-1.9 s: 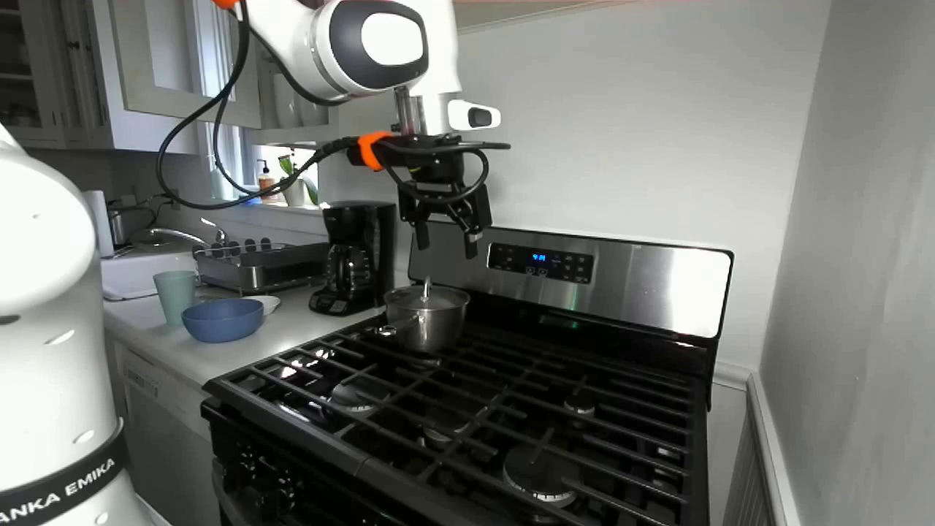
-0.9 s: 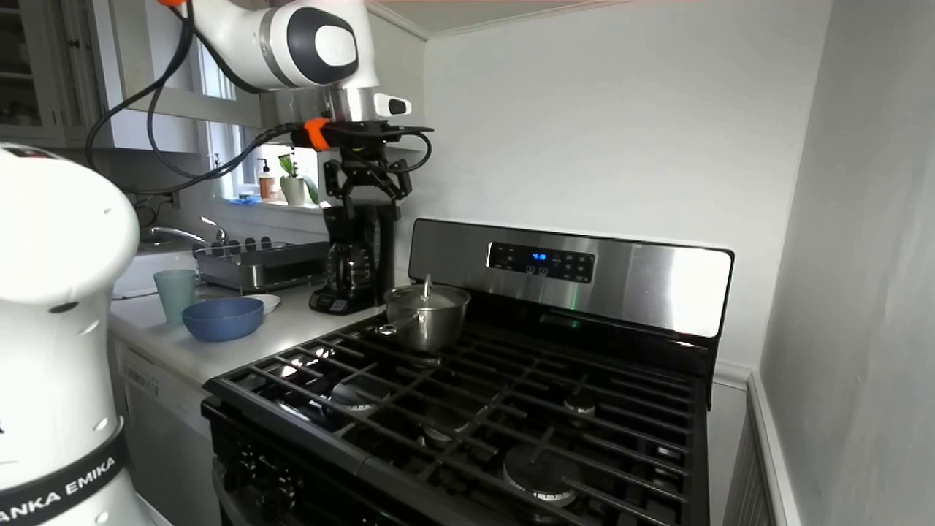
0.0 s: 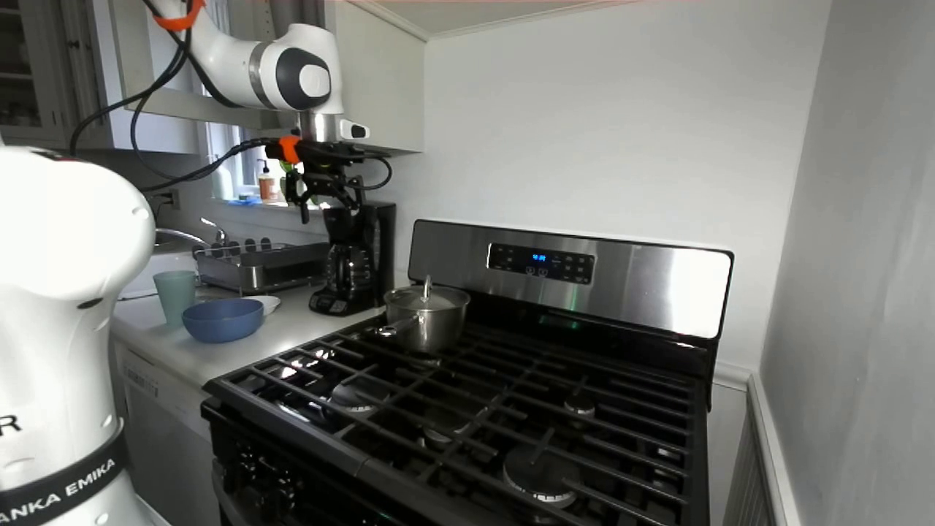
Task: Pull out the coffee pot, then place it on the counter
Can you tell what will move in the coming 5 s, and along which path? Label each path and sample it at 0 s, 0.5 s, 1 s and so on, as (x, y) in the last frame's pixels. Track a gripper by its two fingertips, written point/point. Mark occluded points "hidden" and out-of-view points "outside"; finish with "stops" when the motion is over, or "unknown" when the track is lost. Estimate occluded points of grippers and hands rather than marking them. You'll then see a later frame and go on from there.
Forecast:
gripper: (350, 226)/(309, 223) (352, 225)/(311, 223) (351, 225)/(313, 224) (347, 243)/(313, 243) (348, 257)/(315, 256) (348, 255)/(315, 255) (356, 251)/(325, 250) (354, 259)/(323, 258) (358, 261)/(332, 262) (351, 264)/(340, 264) (348, 262)/(338, 263)

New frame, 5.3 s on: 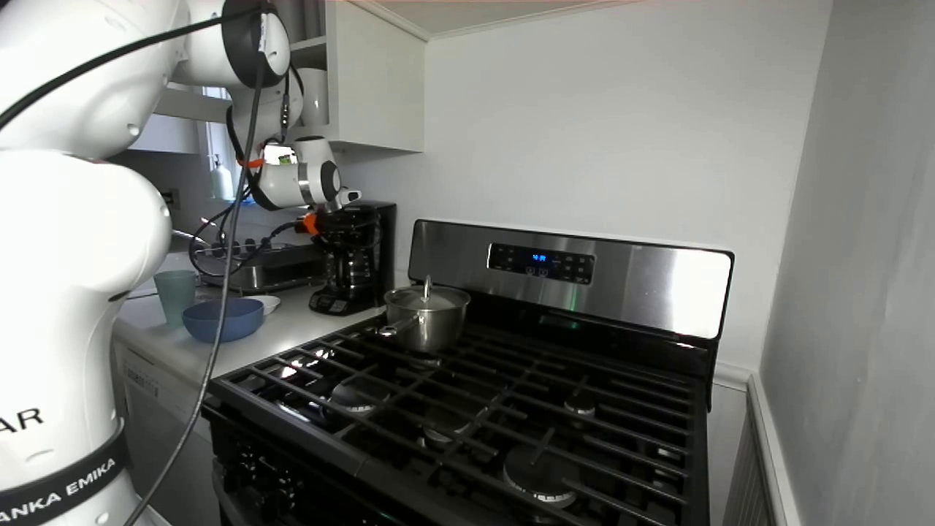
glass coffee pot with black handle: (349, 270) (346, 270) (343, 270) (340, 273) (337, 278) (332, 284) (326, 290) (322, 295) (317, 300) stops
gripper: (348, 262)/(338, 262) (345, 259)/(335, 259) (339, 259)/(328, 259) (331, 266)/(320, 266) (325, 277)/(314, 276) (315, 287)/(304, 285) (305, 298)/(294, 296) (304, 305)/(292, 303) (298, 309)/(286, 307) stops

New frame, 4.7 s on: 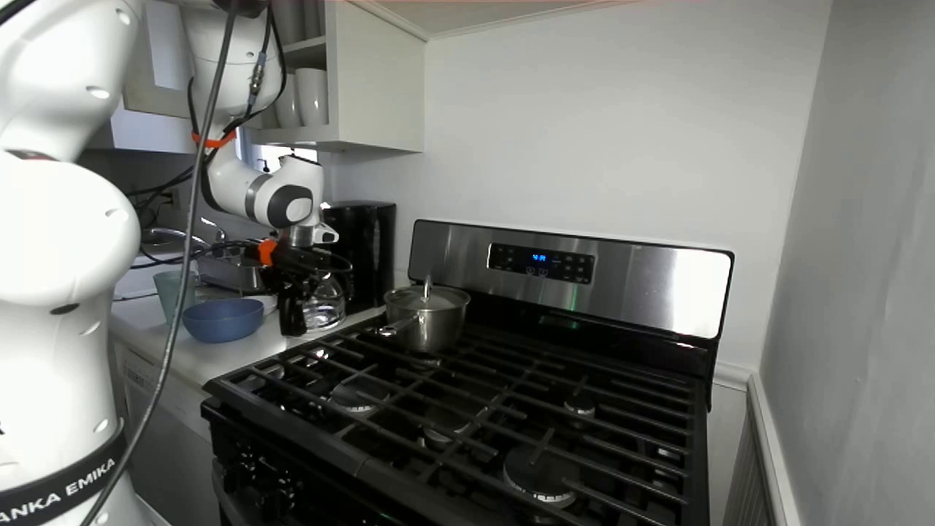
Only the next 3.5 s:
gripper: (293, 310)/(281, 308) (290, 312)/(278, 309) (286, 311)/(273, 308) (285, 312)/(272, 309) (291, 315)/(272, 310) (300, 307)/(262, 297) (289, 252)/(251, 248) (317, 190)/(283, 198)

